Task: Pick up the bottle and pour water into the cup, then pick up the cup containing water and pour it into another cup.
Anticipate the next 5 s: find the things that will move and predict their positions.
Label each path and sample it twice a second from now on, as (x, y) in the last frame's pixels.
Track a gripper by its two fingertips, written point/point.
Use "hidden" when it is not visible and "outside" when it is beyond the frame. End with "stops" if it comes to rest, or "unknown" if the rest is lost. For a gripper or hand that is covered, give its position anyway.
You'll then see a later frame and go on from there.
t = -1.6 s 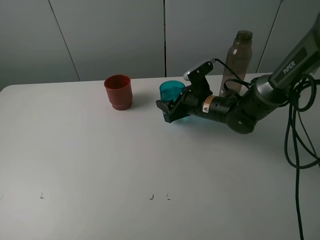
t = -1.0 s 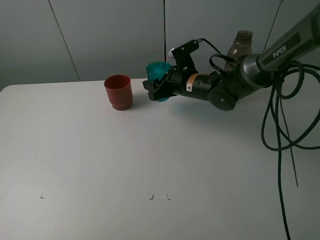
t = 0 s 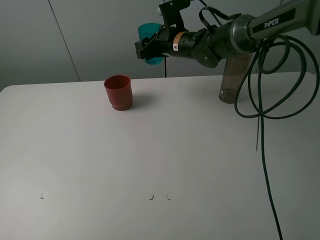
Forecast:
teal translucent cup: (151, 43) (146, 47) (141, 51) (137, 54) (134, 57) (133, 58) (132, 58) stops
black robot gripper: (135, 44)/(150, 37) (131, 49)/(145, 40) (126, 54)/(139, 43) (123, 59)/(135, 46) (121, 62)/(132, 47) (122, 64)/(130, 47) (122, 67)/(128, 47) (123, 69)/(126, 46) (124, 70)/(125, 46) stops

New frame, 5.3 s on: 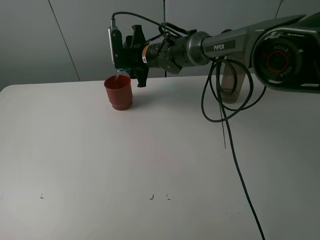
teal translucent cup: (130, 58) (129, 58) (129, 58) (128, 55) (128, 52) (127, 50) (127, 50) (126, 50) (127, 49) (130, 44) (134, 38)
black robot gripper: (126, 71)/(122, 46) (128, 70)/(121, 46) (129, 70)/(121, 46) (130, 67)/(119, 44) (131, 63)/(118, 40) (131, 61)/(117, 38) (132, 60)/(115, 38) (133, 59)/(114, 38) (133, 57)/(115, 37) (127, 52)/(124, 32) (121, 46)/(132, 28)

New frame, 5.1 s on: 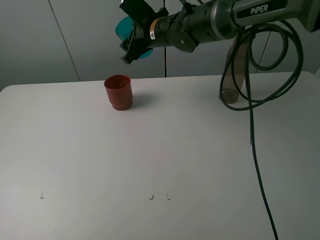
teal translucent cup: (134, 37) (158, 51) (186, 74) (209, 93) (197, 106) (184, 114) (181, 118) (176, 122) stops
black robot gripper: (120, 46)/(134, 27) (140, 57)/(159, 41) (166, 77)/(188, 65) (188, 93)/(211, 84) (178, 108)/(198, 97) (167, 118)/(184, 103) (165, 123)/(181, 106) (160, 129)/(175, 110) (159, 129)/(176, 109) (158, 130)/(178, 108) (163, 130)/(184, 107)

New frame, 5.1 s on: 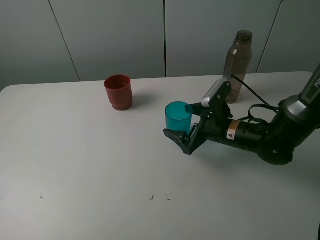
black robot gripper: (163, 130)/(185, 107) (177, 135)/(200, 112) (202, 133)/(217, 124) (219, 110)/(231, 104) outside outside outside outside outside outside outside

